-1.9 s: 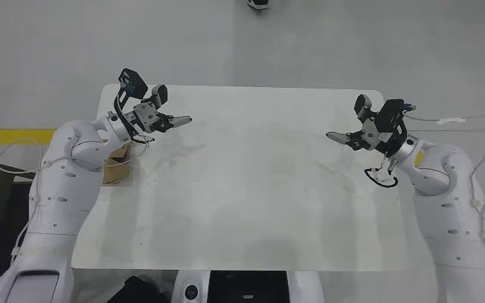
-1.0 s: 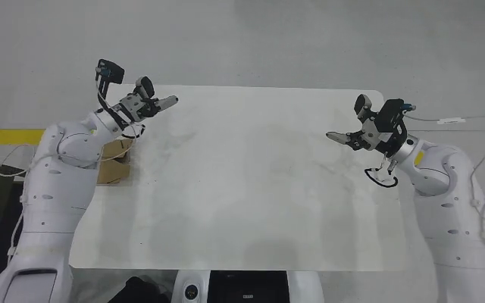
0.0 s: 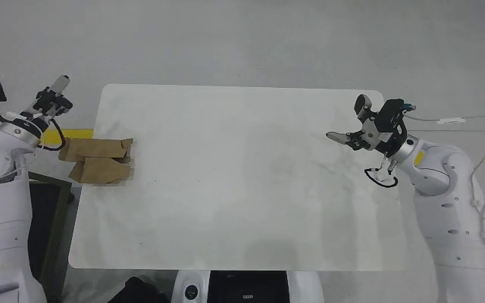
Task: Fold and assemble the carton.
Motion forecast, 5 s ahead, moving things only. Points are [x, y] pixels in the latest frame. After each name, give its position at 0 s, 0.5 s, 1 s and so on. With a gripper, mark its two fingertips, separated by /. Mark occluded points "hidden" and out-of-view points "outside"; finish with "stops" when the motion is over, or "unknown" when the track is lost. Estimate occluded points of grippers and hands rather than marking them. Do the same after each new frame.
brown cardboard carton: [99, 161] [99, 161] [99, 161] [99, 161] [102, 149] [121, 139] [152, 133] [184, 142] [212, 155] [223, 158] [235, 164]
robot's left gripper: [64, 98]/[66, 76] [34, 129]/[32, 103] [48, 157]/[42, 129] [62, 168]/[51, 140] [69, 154]/[66, 146] [69, 114]/[69, 114] [118, 94]/[118, 94] [171, 105]/[171, 105] [214, 119]/[214, 119] [224, 122]/[224, 122] [237, 126]/[237, 126]
robot's right gripper: [326, 136]/[354, 99] [326, 136]/[354, 99] [326, 136]/[354, 99] [326, 136]/[354, 99] [326, 136]/[354, 99] [326, 136]/[354, 99] [326, 136]/[354, 99] [326, 136]/[354, 99] [326, 136]/[354, 99] [313, 147]/[332, 111] [285, 152]/[287, 132]

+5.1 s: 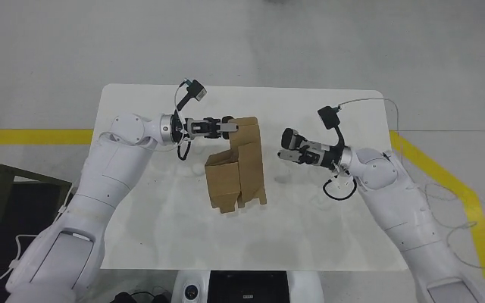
brown cardboard carton: [237, 166] [242, 170] [242, 174] [250, 166] [259, 156] [264, 148] [261, 147] [259, 150] [256, 160] [257, 181] [252, 180]
robot's left gripper: [239, 128]/[239, 128] [245, 132]/[245, 132] [246, 135]/[246, 135] [239, 118]/[233, 114] [226, 138]/[225, 142] [230, 155]/[230, 165] [235, 160]/[236, 168] [236, 164]/[236, 164] [229, 171]/[229, 171] [229, 188]/[229, 188] [228, 188]/[228, 188]
robot's right gripper: [280, 155]/[279, 137] [261, 172]/[256, 153] [244, 169]/[243, 165] [247, 164]/[247, 164] [264, 147]/[264, 147] [269, 137]/[269, 137] [265, 138]/[265, 138] [266, 137]/[265, 136] [293, 152]/[283, 147] [298, 166]/[288, 163] [297, 167]/[287, 163]

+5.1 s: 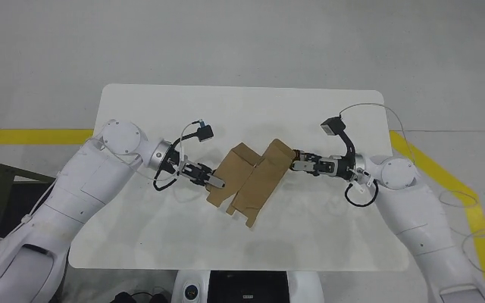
brown cardboard carton: [251, 180] [252, 183] [252, 191] [255, 183] [258, 170] [261, 158] stops
robot's left gripper: [225, 186]/[225, 186] [226, 187]/[226, 187] [225, 196]/[225, 196] [225, 199]/[225, 199] [220, 189]/[223, 192] [222, 147]/[231, 143] [227, 147]/[230, 132] [229, 144]/[225, 126] [234, 147]/[235, 132] [231, 147]/[235, 133] [231, 151]/[235, 145]
robot's right gripper: [294, 166]/[287, 160] [295, 166]/[287, 160] [291, 175]/[282, 171] [277, 182]/[274, 182] [278, 175]/[278, 175] [286, 154]/[285, 154] [289, 153]/[289, 153] [289, 153]/[289, 153] [285, 154]/[285, 154] stops

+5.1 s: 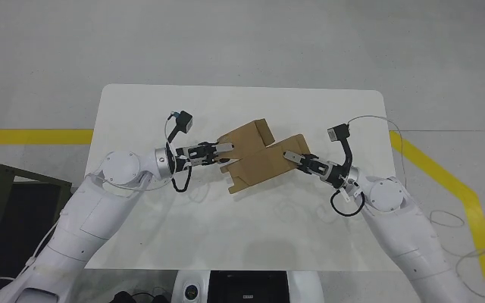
brown cardboard carton: [261, 156] [252, 156] [242, 155] [246, 167] [250, 172] [253, 175] [255, 176] [257, 174] [258, 172] stops
robot's left gripper: [231, 151]/[234, 146] [232, 149]/[232, 149] [231, 151]/[231, 151] [236, 164]/[236, 164] [239, 168]/[240, 168] [240, 171]/[240, 171] [241, 175]/[241, 175] [241, 174]/[243, 175] [234, 167]/[236, 162] [244, 163]/[240, 152] [251, 161]/[250, 150]
robot's right gripper: [283, 153]/[283, 153] [283, 155]/[283, 155] [307, 160]/[302, 156] [288, 175]/[269, 163] [275, 175]/[264, 167] [266, 175]/[257, 172] [260, 173]/[255, 172] [253, 175]/[252, 175] [254, 172]/[254, 172] [252, 171]/[252, 171] [252, 168]/[252, 168]

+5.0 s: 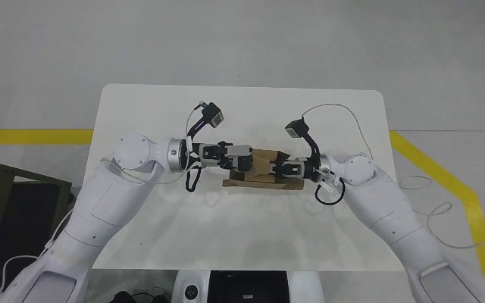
brown cardboard carton: [261, 169] [257, 173] [254, 176] [253, 176] [258, 168] [263, 155] [261, 148] [269, 150] [279, 158] [280, 164] [273, 164]
robot's left gripper: [251, 161]/[250, 150] [238, 156]/[238, 143] [236, 152]/[237, 138] [236, 151]/[236, 137] [234, 152]/[235, 140] [239, 163]/[242, 153] [244, 170]/[248, 160] [239, 165]/[243, 154] [214, 153]/[223, 143] [211, 159]/[231, 161] [221, 158]/[242, 160]
robot's right gripper: [252, 168]/[252, 168] [257, 166]/[257, 166] [247, 179]/[247, 178] [243, 183]/[243, 183] [252, 166]/[252, 166] [258, 150]/[258, 150] [252, 147]/[252, 147] [257, 147]/[257, 147] [275, 157]/[275, 157] [276, 163]/[276, 163] [268, 163]/[268, 162]

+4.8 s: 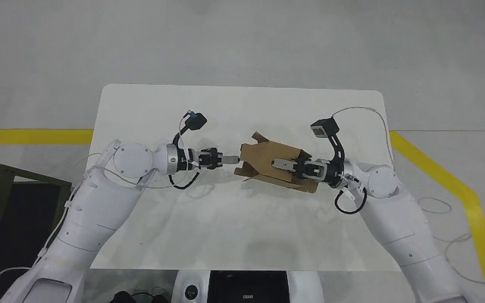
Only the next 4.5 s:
brown cardboard carton: [275, 164] [269, 164] [262, 165] [257, 165] [266, 156] [270, 151] [264, 159] [266, 170] [261, 181] [257, 183]
robot's left gripper: [218, 158]/[240, 160] [224, 156]/[244, 157] [225, 154]/[245, 155] [225, 154]/[245, 153] [220, 155]/[240, 153] [223, 165]/[243, 165] [226, 165]/[245, 165] [218, 158]/[237, 155] [221, 159]/[239, 157] [223, 171]/[241, 170]
robot's right gripper: [271, 163]/[271, 163] [263, 164]/[263, 164] [256, 166]/[256, 166] [252, 168]/[252, 168] [262, 156]/[262, 156] [262, 153]/[262, 153] [253, 164]/[253, 164] [260, 174]/[260, 174] [251, 193]/[251, 193] [251, 184]/[251, 184]

